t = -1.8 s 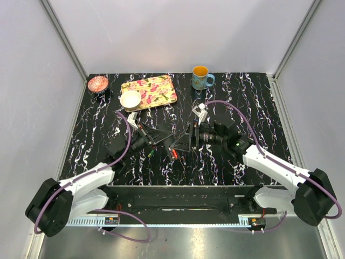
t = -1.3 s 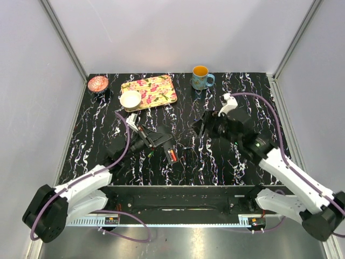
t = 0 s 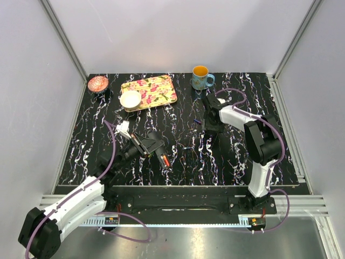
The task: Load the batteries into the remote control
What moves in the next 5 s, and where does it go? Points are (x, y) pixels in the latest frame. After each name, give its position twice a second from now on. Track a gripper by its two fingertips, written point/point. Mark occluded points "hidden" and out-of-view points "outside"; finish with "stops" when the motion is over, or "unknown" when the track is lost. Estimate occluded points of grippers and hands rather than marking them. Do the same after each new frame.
black remote control: (159, 150) (162, 145) (166, 140) (169, 135) (174, 134) (177, 133) stops
black battery cover: (212, 133) (209, 134) (205, 135) (201, 135) (192, 137) (185, 138) (184, 140) stops
robot's left gripper: (163, 142)/(164, 141) (164, 142)/(164, 141) (166, 140)/(167, 139) (173, 127)/(174, 127) (178, 127)/(178, 126) (181, 126)/(181, 125) (182, 127)/(182, 126) stops
robot's right gripper: (207, 130)/(218, 132) (210, 130)/(216, 131) (212, 132)/(218, 133) (201, 141)/(207, 139) (192, 144)/(198, 142) (187, 143)/(193, 140) (186, 145)/(192, 142) stops

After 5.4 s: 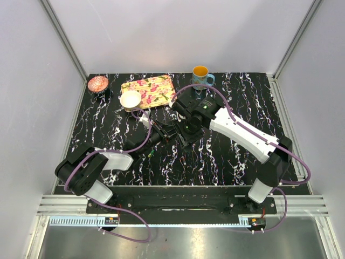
robot's right gripper: (184, 146)/(190, 143) (184, 146)/(192, 142) (184, 146)/(191, 142) (183, 145)/(190, 142) (182, 145)/(191, 141) (178, 143)/(191, 137) (194, 125)/(210, 124) (192, 133)/(200, 138) (190, 128)/(192, 132) (190, 135)/(191, 139) (185, 142)/(187, 146)

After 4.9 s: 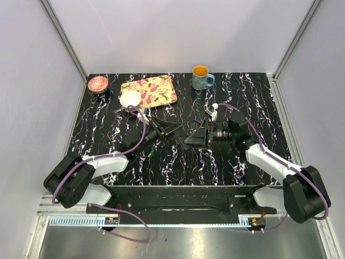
black remote control: (179, 133) (179, 133) (179, 134) (180, 135) (179, 137) (179, 138) (178, 140) (167, 137) (149, 128) (131, 126) (132, 140)
black battery cover: (184, 143) (184, 143) (185, 144) (185, 145) (184, 147) (183, 149) (182, 151) hidden hidden hidden (133, 149)
robot's left gripper: (182, 125)/(182, 124) (183, 125)/(183, 124) (183, 126)/(183, 125) (184, 127)/(184, 126) (184, 128)/(184, 127) (185, 130)/(185, 129) (181, 130)/(181, 129) (175, 122)/(176, 121) (143, 132)/(145, 132) (120, 134)/(122, 134) (126, 137)/(134, 138)
robot's right gripper: (186, 142)/(187, 145) (184, 142)/(185, 145) (183, 142)/(184, 144) (182, 145)/(183, 145) (182, 145)/(183, 146) (181, 146)/(181, 146) (179, 145)/(180, 146) (191, 139)/(197, 140) (216, 140)/(228, 142) (214, 140)/(226, 142) (212, 140)/(224, 142)

